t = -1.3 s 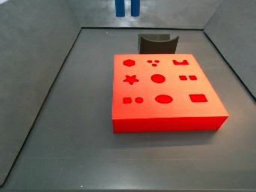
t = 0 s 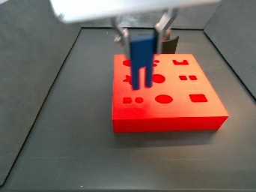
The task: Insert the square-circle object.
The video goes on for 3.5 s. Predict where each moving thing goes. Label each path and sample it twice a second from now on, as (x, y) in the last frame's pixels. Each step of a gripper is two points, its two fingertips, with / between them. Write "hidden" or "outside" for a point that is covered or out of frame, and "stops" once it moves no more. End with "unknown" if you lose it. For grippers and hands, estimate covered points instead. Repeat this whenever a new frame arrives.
blue square-circle peg: (142, 59) (137, 68) (142, 72) (139, 75) (134, 77) (134, 79) (135, 84) (134, 94)
gripper: (153, 52)/(130, 55) (145, 60)/(124, 64) (153, 68)/(134, 70) (146, 69)/(126, 71) (144, 72)/(123, 73) (142, 73)/(122, 74) (144, 80)/(125, 81) (142, 91)/(124, 90)

